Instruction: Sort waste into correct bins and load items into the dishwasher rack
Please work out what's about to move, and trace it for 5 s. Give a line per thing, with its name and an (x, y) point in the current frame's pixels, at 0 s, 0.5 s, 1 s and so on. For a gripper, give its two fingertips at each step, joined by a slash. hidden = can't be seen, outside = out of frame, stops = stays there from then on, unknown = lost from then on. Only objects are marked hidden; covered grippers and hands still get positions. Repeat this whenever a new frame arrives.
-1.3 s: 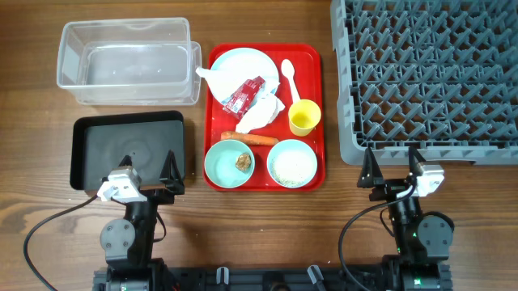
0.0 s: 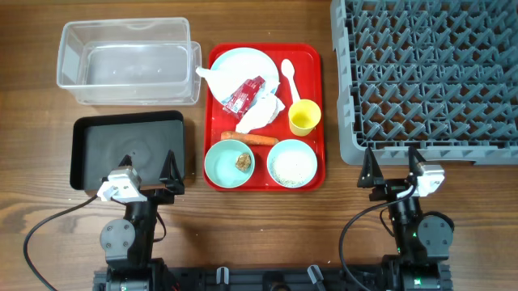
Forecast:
yellow cup: (303, 117) (303, 117) (303, 117) (303, 117) (303, 117) (303, 117) (303, 117) (303, 116) (302, 102) (292, 70) (294, 56)
robot's left gripper: (130, 155)/(169, 151) (116, 142)/(162, 141) (101, 95)/(151, 90) (146, 104)/(189, 94) (166, 99)/(204, 88) (258, 88)/(296, 94) (273, 104)/(294, 109) (289, 104)/(298, 106) (290, 103)/(290, 103) (266, 53)/(266, 53) (281, 58)/(281, 58)
robot's right gripper: (369, 148)/(409, 147) (386, 140)/(434, 134) (388, 80)/(441, 64) (344, 48)/(377, 47) (300, 79)/(331, 78) (360, 76)/(395, 87) (371, 81)/(406, 94) (371, 82)/(407, 95) (372, 77)/(407, 90) (351, 62)/(375, 53) (321, 85)/(314, 50)

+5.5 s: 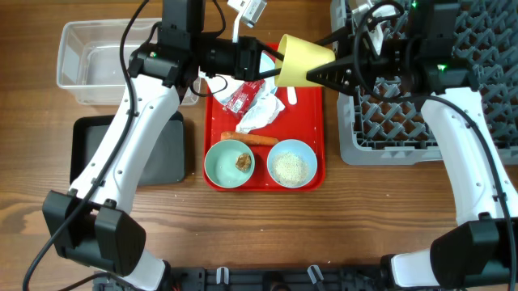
yellow cup: (303, 61) (334, 47) (382, 70) (423, 107) (407, 130) (401, 130) (394, 131) stops
robot's left gripper: (293, 66)/(293, 66) (276, 57)/(283, 58) (217, 62)/(237, 51) (203, 79)/(229, 70) (202, 81)/(231, 74) (202, 81)/(230, 74) (201, 82)/(230, 74) (198, 89)/(231, 80) (194, 130)/(228, 124) (224, 167)/(253, 169) (234, 174)/(257, 178)
robot's right gripper: (307, 73)/(303, 56) (327, 62)/(324, 46) (378, 54)/(388, 60) (428, 103)/(451, 116) (398, 120)/(422, 129) (400, 108)/(423, 117) (385, 115)/(423, 130) (381, 66)/(423, 78) (313, 100)/(352, 100) (310, 95)/(349, 95) (311, 96)/(350, 96)

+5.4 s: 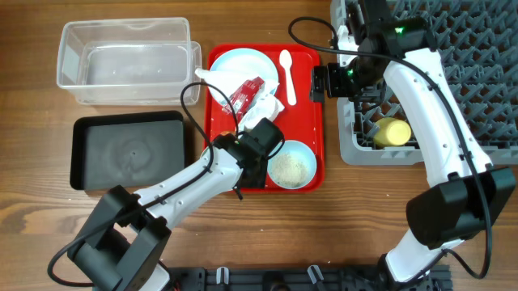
green bowl: (226, 163) (219, 161) (165, 138) (147, 130) (150, 126) (151, 124) (155, 121) (182, 133) (223, 157) (233, 171) (231, 169)
brown food scrap: hidden hidden (139, 137) hidden hidden hidden (138, 150) stops
robot's left gripper: (244, 177)/(245, 177) (243, 161)/(243, 161) (179, 122)/(179, 122) (144, 122)/(144, 122) (139, 110)/(139, 110) (140, 112)/(140, 112) (139, 111)/(139, 111) (210, 124)/(210, 124) (247, 159)/(248, 159) (241, 152)/(263, 157) (268, 135)/(292, 147)

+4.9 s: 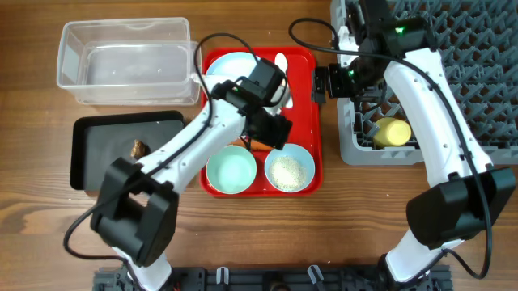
light blue bowl: (289, 168) (289, 168) (289, 168) (288, 168) (287, 166) hidden (176, 123) (163, 132) (162, 141) (173, 144) (176, 135)
white rice: (287, 173) (287, 173) hidden hidden hidden hidden (176, 127) (160, 132) (151, 145) (159, 156) (163, 158)
robot's left gripper: (260, 129)/(285, 139) (301, 167)/(321, 181) (299, 175)/(313, 184) (303, 178)/(310, 182) (306, 177)/(306, 177) (280, 121)/(281, 121) (181, 111)/(181, 110) (180, 115)/(180, 115) (168, 125)/(168, 125) (173, 128)/(173, 128) (171, 118)/(171, 118)
robot's right gripper: (313, 97)/(352, 97) (322, 90)/(362, 91) (352, 70)/(391, 77) (382, 64)/(421, 75) (382, 65)/(421, 76) (382, 65)/(421, 76) (381, 68)/(421, 78) (381, 68)/(421, 78) stops

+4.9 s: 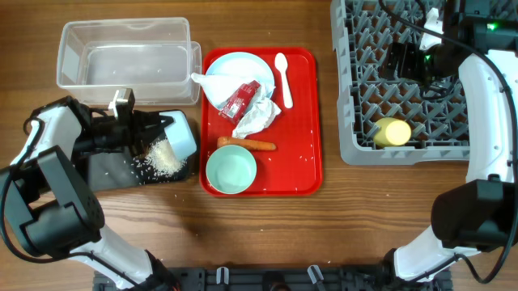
light blue bowl: (178, 135) (169, 134) (169, 129) (204, 105) (238, 101) (270, 130) (295, 153) (295, 152) (295, 152) (291, 127) (334, 52)
robot's left gripper: (172, 120)/(172, 119) (157, 117)/(157, 117) (155, 112)/(155, 112) (153, 98)/(153, 98) (282, 119)/(282, 119) (313, 156)/(319, 160) (259, 120)/(284, 123) (171, 91)/(212, 76) (130, 92)/(167, 70) stops
robot's right gripper: (380, 72)/(421, 82) (380, 72)/(421, 82) (381, 73)/(421, 82) (381, 74)/(422, 83) (382, 76)/(422, 86) (381, 77)/(422, 86) (366, 80)/(405, 88) (301, 121)/(329, 117) (300, 136)/(320, 132) (304, 136)/(304, 136) (392, 2)/(392, 2)

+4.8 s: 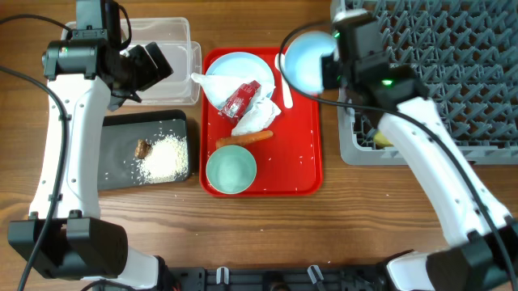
green bowl: (231, 169) (231, 169) (231, 169) (231, 169) (231, 169) (231, 169) (233, 169) (251, 162) (299, 130) (366, 72) (433, 15)
light blue bowl: (314, 63) (363, 35) (398, 14) (374, 24) (363, 37) stops
robot's right gripper: (342, 56)/(342, 56) outside (410, 5)/(411, 5) (386, 20)/(392, 17) (346, 19)/(378, 7) (305, 76)/(347, 60) (241, 162)/(272, 152) (275, 163)/(276, 163) (334, 103)/(334, 103) (466, 11)/(467, 11) (450, 16)/(450, 16)

